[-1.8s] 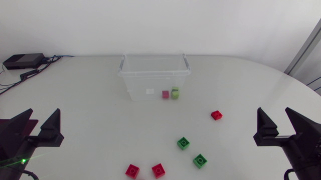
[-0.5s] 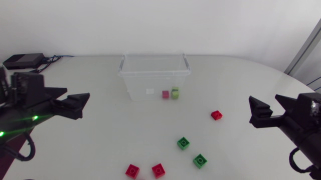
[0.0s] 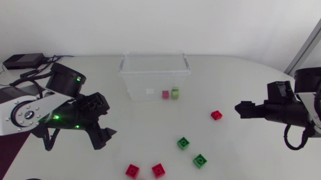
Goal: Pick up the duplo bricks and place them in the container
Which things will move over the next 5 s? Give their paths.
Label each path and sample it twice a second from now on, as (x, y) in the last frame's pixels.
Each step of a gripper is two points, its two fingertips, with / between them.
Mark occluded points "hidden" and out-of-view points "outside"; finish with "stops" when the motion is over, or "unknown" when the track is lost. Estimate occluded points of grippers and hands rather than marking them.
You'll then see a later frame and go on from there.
red duplo brick: (132, 172) (132, 172) (133, 172) (133, 173) (133, 174) (136, 134) (142, 75) (142, 80) (142, 84) (146, 85) (146, 85)
red duplo brick: (216, 115) (216, 115) (216, 115) (216, 115) (216, 115) (216, 115) (215, 109) (205, 87) (193, 68) (174, 55) (169, 64)
robot's left gripper: (106, 115)/(116, 136) (126, 149)/(120, 179) (130, 161)/outside (132, 171)/outside (134, 172)/outside (137, 135)/(135, 144) (142, 75)/(145, 83) (137, 56)/(142, 62) (120, 56)/(132, 68) (104, 113)/(106, 137) (100, 167)/outside
robot's right gripper: (232, 110)/(253, 110) (219, 116)/(235, 109) (211, 121)/(226, 112) (211, 124)/(226, 115) (212, 126)/(226, 117) (211, 122)/(222, 115) (213, 115)/(218, 111) (203, 105)/(208, 100) (191, 71)/(197, 67) (173, 62)/(179, 58) (167, 63)/(181, 54)

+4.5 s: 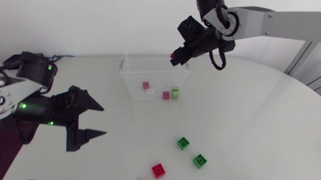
red duplo brick: (174, 55) (169, 64) (164, 73) (159, 82) stops
green duplo brick: (183, 143) (183, 143) (183, 143) (183, 143) (183, 143) (183, 143) (184, 141) (185, 138) (184, 97) (178, 63) hidden
light blue duplo brick: hidden hidden hidden hidden hidden (111, 123) (122, 95) (136, 60) (148, 75) (153, 91) (153, 91)
robot's left gripper: (104, 113)/(106, 137) (100, 167)/outside (100, 178)/outside outside outside (110, 143)/(107, 153) (126, 79)/(128, 87) (137, 59)/(141, 65) (133, 48)/(144, 62) (124, 87)/(128, 110) (134, 142)/(129, 169)
robot's right gripper: (173, 62)/(179, 58) (167, 63)/(181, 54) (173, 84)/(190, 69) (176, 109)/(191, 92) (175, 134)/(188, 116) (180, 148)/(192, 131) (180, 152)/(191, 137) (184, 151)/(188, 144) (184, 107)/(190, 101) (177, 70)/(183, 66) (167, 63)/(177, 57)

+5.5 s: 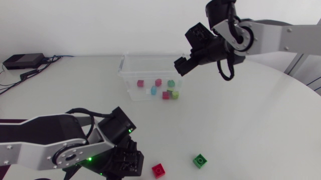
red duplo brick: hidden hidden hidden (141, 132) (144, 79) (147, 66) (149, 83) (156, 85) stops
green duplo brick: (200, 161) (200, 161) (200, 161) (200, 161) (200, 161) (200, 154) (200, 128) (190, 81) (177, 61) (173, 63) (174, 80)
robot's left gripper: (138, 166)/outside (136, 175)/outside outside (137, 131)/(138, 141) (142, 77)/(145, 85) (146, 57)/(150, 63) (136, 49)/(147, 62) (134, 74)/(143, 95) (147, 114)/(151, 138) (152, 134)/(156, 159) (148, 155)/outside
robot's right gripper: (174, 70)/(190, 59) (189, 108)/(204, 94) (199, 145)/(211, 125) (196, 161)/(206, 141) (196, 172)/(205, 153) (201, 167)/(205, 159) (201, 137)/(205, 130) (187, 86)/(192, 81) (174, 62)/(180, 58) (171, 60)/(184, 51) (196, 86)/(212, 72)

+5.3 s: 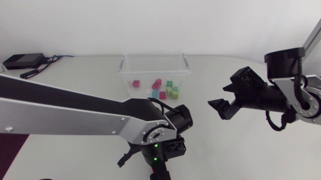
red duplo brick: (157, 170) hidden hidden hidden hidden (152, 82) stops
orange duplo brick: hidden hidden hidden hidden hidden hidden hidden hidden hidden (182, 131) (178, 83)
robot's left gripper: (155, 158)/outside (154, 168)/(156, 179) (149, 116)/(153, 124) (151, 61)/(157, 67) (152, 56)/(157, 60) (147, 58)/(158, 66) (145, 59)/(159, 69) (142, 59)/(156, 70) (142, 53)/(156, 64) (134, 46)/(150, 59) (117, 70)/(131, 91)
robot's right gripper: (207, 106)/(223, 92) (211, 120)/(225, 104) (195, 169)/(199, 140) outside/(180, 170) outside outside/(166, 179) outside outside outside (187, 141)/(189, 133) (177, 85)/(181, 79)

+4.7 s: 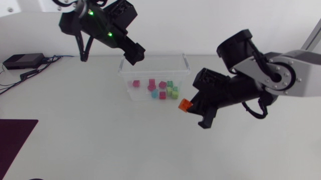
orange duplo brick: (185, 105) (173, 68) (166, 71) (163, 82) (165, 85) stops
robot's left gripper: (127, 47)/(144, 63) (114, 89)/(126, 112) (113, 111)/(122, 138) (111, 118)/(119, 146) (104, 126)/(112, 154) (78, 115)/(94, 137) (71, 113)/(89, 133) stops
robot's right gripper: (187, 113)/(190, 106) (173, 73)/(177, 68) (166, 66)/(174, 58) (192, 101)/(202, 81) outside/(222, 153) outside/(230, 174) outside/(232, 168) outside/(234, 161) outside/(228, 176) outside/(226, 175) (223, 166)/(214, 142)

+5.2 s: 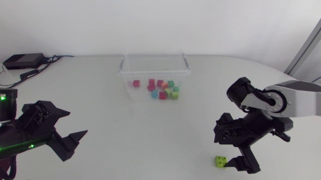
lime green duplo brick: (221, 161) (221, 161) (218, 153) (208, 117) (197, 81) (184, 61) (172, 75) (167, 86) stops
robot's left gripper: (71, 115)/(89, 135) (66, 114)/(85, 133) (47, 103)/(73, 117) (36, 100)/(65, 109) (27, 102)/(57, 104) (23, 102)/(54, 103) (21, 104)/(52, 104) (22, 104)/(53, 105) (25, 107)/(56, 107) (26, 108)/(57, 108) (29, 108)/(60, 110)
robot's right gripper: (225, 171)/(215, 145) (220, 176)/(213, 151) (220, 168)/(218, 159) (211, 131)/(211, 123) (195, 84)/(199, 77) (179, 65)/(184, 59) (167, 64)/(172, 57) (183, 49)/(201, 34) (231, 56)/(259, 42) (266, 71)/(301, 66) (270, 85)/(305, 85)

